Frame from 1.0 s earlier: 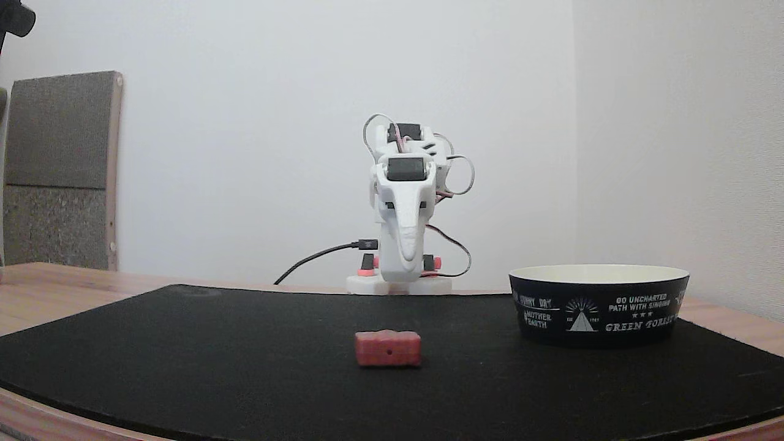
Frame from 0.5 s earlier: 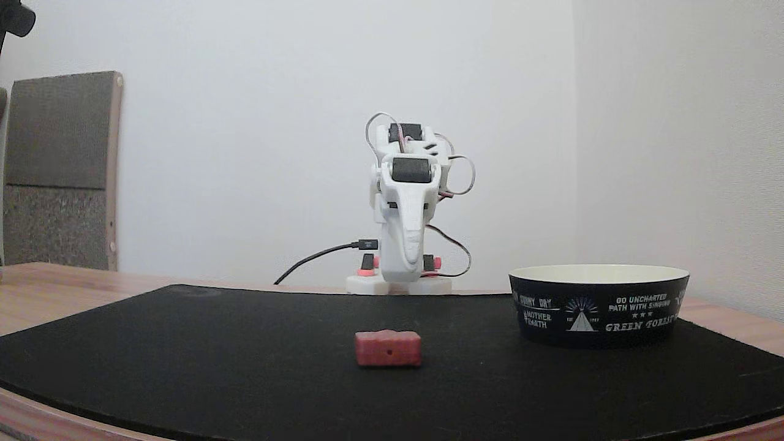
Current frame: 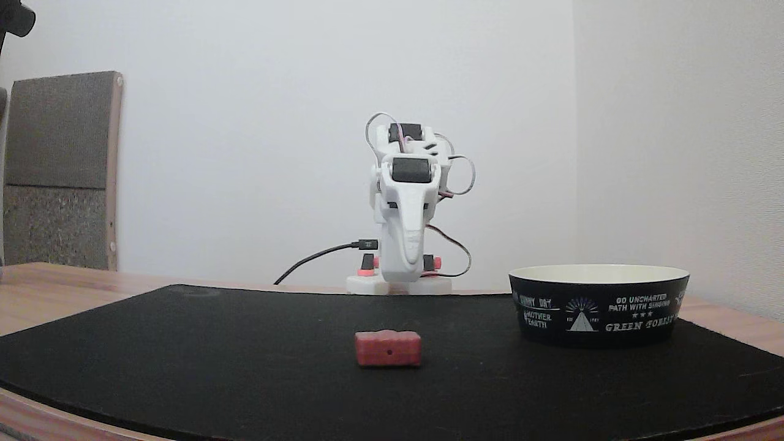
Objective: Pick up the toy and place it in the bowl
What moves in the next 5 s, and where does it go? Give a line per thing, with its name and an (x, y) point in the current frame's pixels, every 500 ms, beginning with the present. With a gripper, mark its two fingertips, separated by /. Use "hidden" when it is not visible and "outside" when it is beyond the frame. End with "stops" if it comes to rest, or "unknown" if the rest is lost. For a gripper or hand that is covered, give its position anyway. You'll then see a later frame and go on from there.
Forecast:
red toy block: (388, 348) (388, 348) (388, 348) (388, 348) (388, 348) (388, 348) (388, 348) (388, 347) (389, 344) (390, 344) (451, 211)
white robot gripper: (413, 262)/(412, 271) (413, 262)/(412, 271) (406, 183)/(405, 258) (403, 169)/(399, 221) (383, 180)/(359, 222) (372, 287)/(349, 298) (387, 351)/(365, 347) (375, 359)/(366, 351) (370, 362)/(367, 351) (367, 363)/(368, 352) (431, 219)/(423, 226)

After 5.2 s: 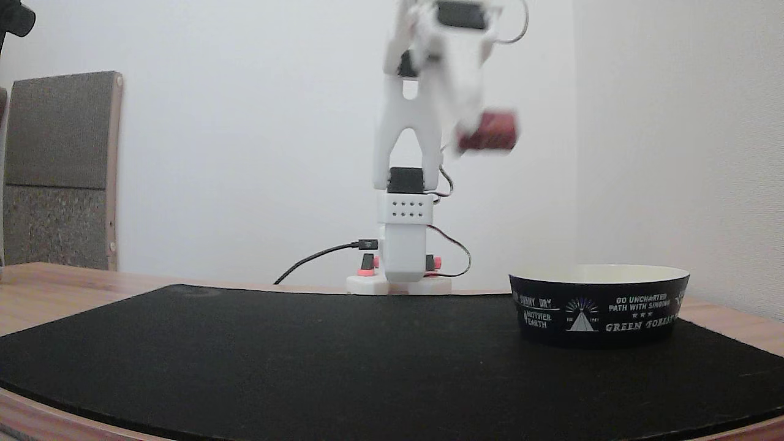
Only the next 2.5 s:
white robot gripper: (470, 132)/(457, 149) (497, 128)/(478, 162) (523, 125)/(499, 174) (476, 181)/(462, 215) (410, 254)/(410, 263) (409, 255)/(409, 265)

